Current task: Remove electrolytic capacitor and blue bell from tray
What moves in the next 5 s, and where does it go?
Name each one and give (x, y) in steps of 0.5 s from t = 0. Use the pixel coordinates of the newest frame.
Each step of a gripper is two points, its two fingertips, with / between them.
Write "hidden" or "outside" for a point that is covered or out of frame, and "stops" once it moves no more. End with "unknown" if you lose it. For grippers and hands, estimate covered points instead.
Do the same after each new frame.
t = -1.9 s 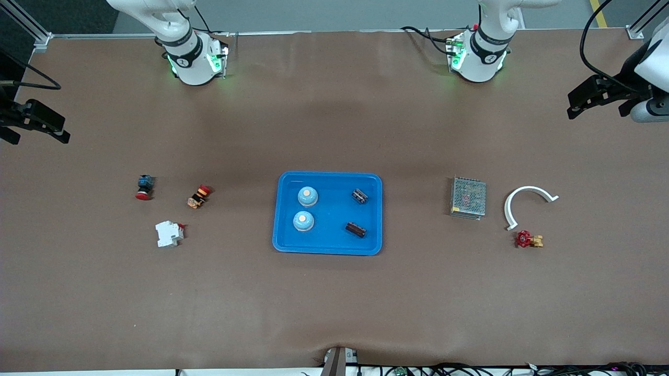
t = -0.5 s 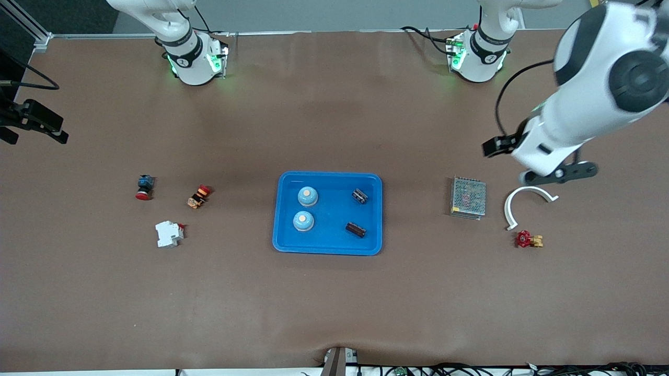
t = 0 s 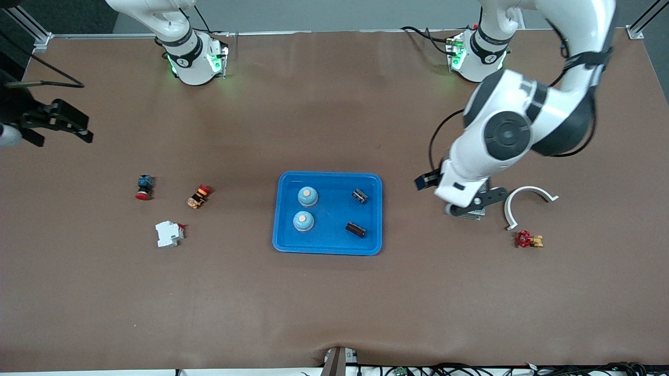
short black electrolytic capacitor: (360, 195) (360, 195) (360, 195) hidden hidden hidden hidden hidden hidden hidden (503, 174)
robot's left gripper: (424, 185)/(456, 174) (373, 204)/(398, 188) (358, 207)/(375, 193) (355, 206)/(369, 194) (354, 205)/(365, 195) (366, 204)/(373, 197) (405, 202)/(413, 196) (452, 196)/(462, 190) (493, 185)/(504, 181) (507, 179)/(517, 175) (500, 177)/(509, 174)
robot's right gripper: (47, 143)/(91, 139) (117, 137)/(159, 133) (217, 152)/(255, 151) (269, 186)/(301, 184) (279, 198)/(308, 196) (290, 198)/(318, 195) (290, 199)/(318, 196) (295, 196)/(322, 192) stops

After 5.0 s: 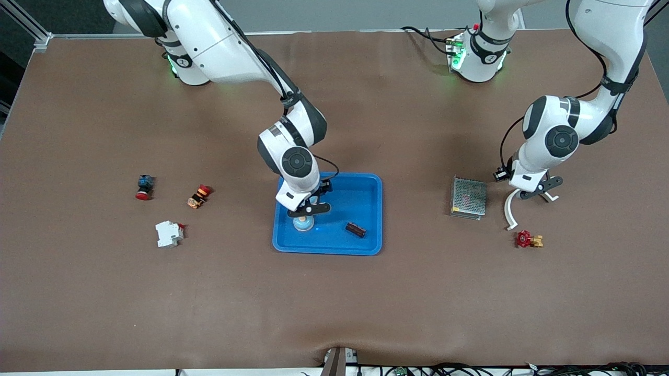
blue bell: (307, 195) (307, 195) (307, 196) (285, 195) (212, 200) (127, 223) (109, 240) (115, 249) (128, 248) (134, 245) (137, 244)
robot's left gripper: (500, 177)/(509, 174) (499, 182)/(513, 176) (510, 195)/(536, 182) (486, 205)/(514, 191) (430, 210)/(455, 195) (374, 222)/(393, 205) (349, 231)/(361, 215) (349, 233)/(358, 219) (350, 231)/(355, 224) (351, 231)/(355, 224) (369, 231)/(374, 224)
robot's right gripper: (296, 196)/(322, 192) (300, 196)/(319, 193) (301, 197)/(319, 194) (275, 193)/(296, 189) (197, 199)/(219, 189) (115, 228)/(134, 211) (98, 250)/(114, 231) (106, 258)/(118, 239) (120, 256)/(131, 238) (127, 253)/(137, 235) (129, 253)/(139, 235)

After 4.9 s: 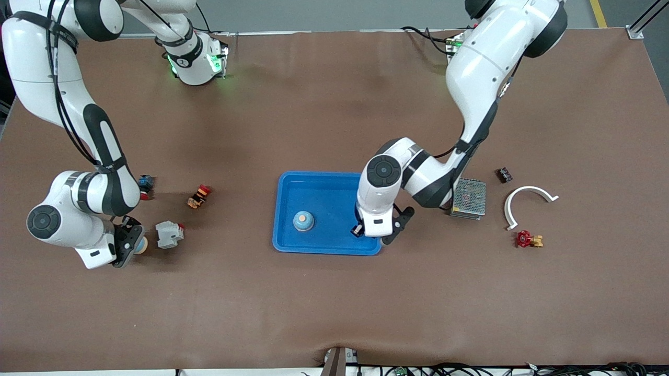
long dark brown electrolytic capacitor: (362, 230) hidden hidden hidden (533, 215) (538, 216) (533, 216) stops
robot's left gripper: (363, 231)/(368, 225) (411, 224)/(418, 218) (462, 217)/(471, 211) (506, 213)/(514, 207) (527, 213)/(534, 208) (531, 212)/(538, 207) (530, 215)/(539, 209) (529, 225)/(554, 210) (528, 229)/(558, 214) (522, 224)/(556, 209) (502, 214)/(539, 202)
robot's right gripper: (129, 253)/(139, 235) (129, 254)/(140, 235) (123, 259)/(138, 233) (108, 252)/(130, 227) (132, 232)/(162, 214) (191, 207)/(223, 201) (241, 201)/(273, 202) (273, 207)/(303, 210) (281, 216)/(309, 219) (287, 218)/(314, 221) (289, 217)/(316, 220)

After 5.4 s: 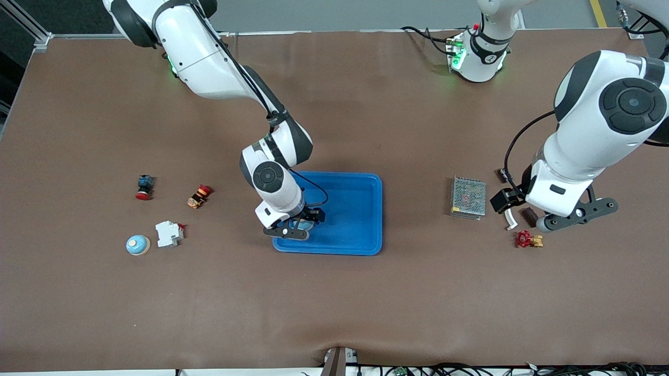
blue bell: (303, 220) (303, 220) (301, 216) (267, 184) (211, 161) (170, 159) (156, 172) (160, 182) (170, 188) (174, 190) (175, 190)
robot's left gripper: (500, 210)/(537, 198) (502, 205)/(540, 193) (503, 205)/(541, 192) (504, 203)/(542, 191) (507, 197)/(546, 184) (513, 184)/(554, 173) (530, 158)/(574, 149) (542, 135)/(586, 130) (554, 123)/(599, 120) (564, 125)/(609, 121) (561, 129)/(606, 125)
robot's right gripper: (291, 219)/(317, 221) (296, 220)/(314, 221) (293, 212)/(312, 214) (266, 172)/(289, 173) (194, 154)/(216, 150) (158, 160)/(178, 153) (142, 171)/(161, 163) (151, 184)/(169, 175) (163, 190)/(179, 181) stops

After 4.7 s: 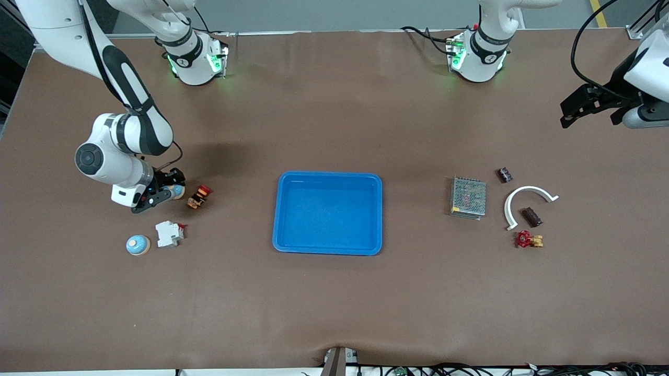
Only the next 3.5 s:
robot's right gripper: (165, 192)/(182, 184) (163, 193)/(184, 183) (160, 194)/(183, 182) (138, 200)/(166, 191) (74, 197)/(114, 188) (5, 160)/(55, 154) (23, 138)/(70, 134) (41, 145)/(84, 143)

